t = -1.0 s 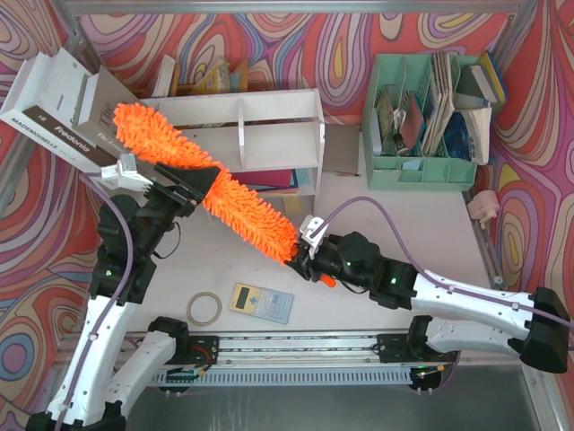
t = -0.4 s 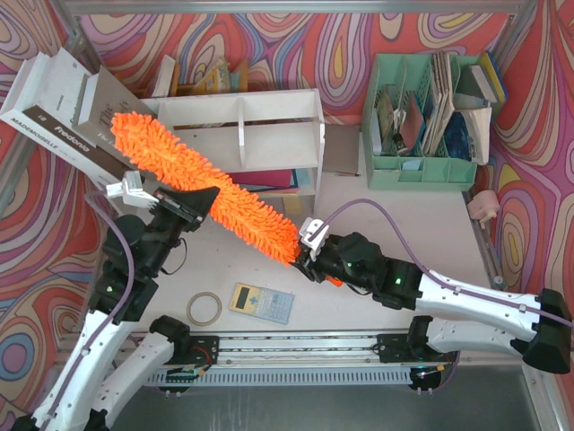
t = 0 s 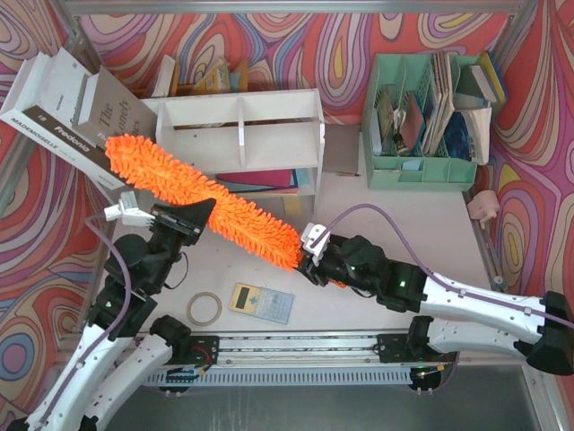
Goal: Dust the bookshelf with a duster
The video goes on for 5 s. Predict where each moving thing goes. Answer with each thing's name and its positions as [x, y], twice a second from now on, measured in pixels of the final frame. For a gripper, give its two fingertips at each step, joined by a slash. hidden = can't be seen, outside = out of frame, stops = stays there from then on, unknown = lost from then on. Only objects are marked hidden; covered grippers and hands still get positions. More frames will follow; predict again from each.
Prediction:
orange fluffy duster: [220, 213] [182, 226] [195, 241] [207, 246] [215, 254] [218, 258] [221, 262] stops
robot's left gripper: [212, 199]/[213, 197] [179, 219]/[179, 216] [184, 234]/[185, 231] [200, 238]/[201, 234] [199, 248]/[200, 244] [205, 253]/[206, 249] [193, 268]/[198, 246] [170, 244]/[186, 220] [156, 227]/[182, 209] [153, 232]/[181, 218] [158, 226]/[186, 216]
robot's right gripper: [291, 263]/[296, 255] [301, 247]/[315, 231] [309, 236]/[333, 218] [309, 233]/[341, 214] [308, 232]/[340, 216] [314, 228]/[348, 218] [327, 218]/[363, 216] [333, 211]/[369, 210] [348, 195]/[381, 197] [367, 192]/[399, 198] [382, 213]/[411, 218]

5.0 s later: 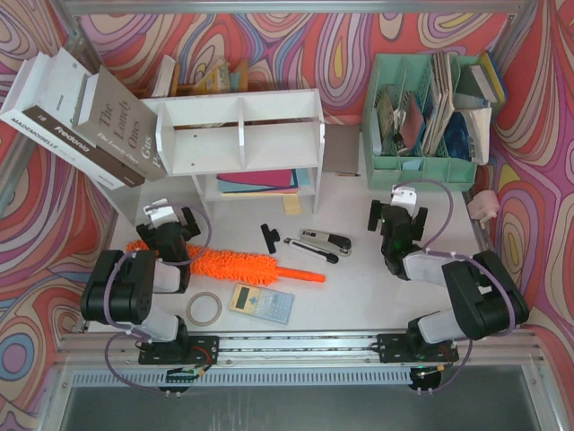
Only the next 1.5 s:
robot's right gripper: [381, 214]/[411, 218] [373, 207]/[401, 206] stops

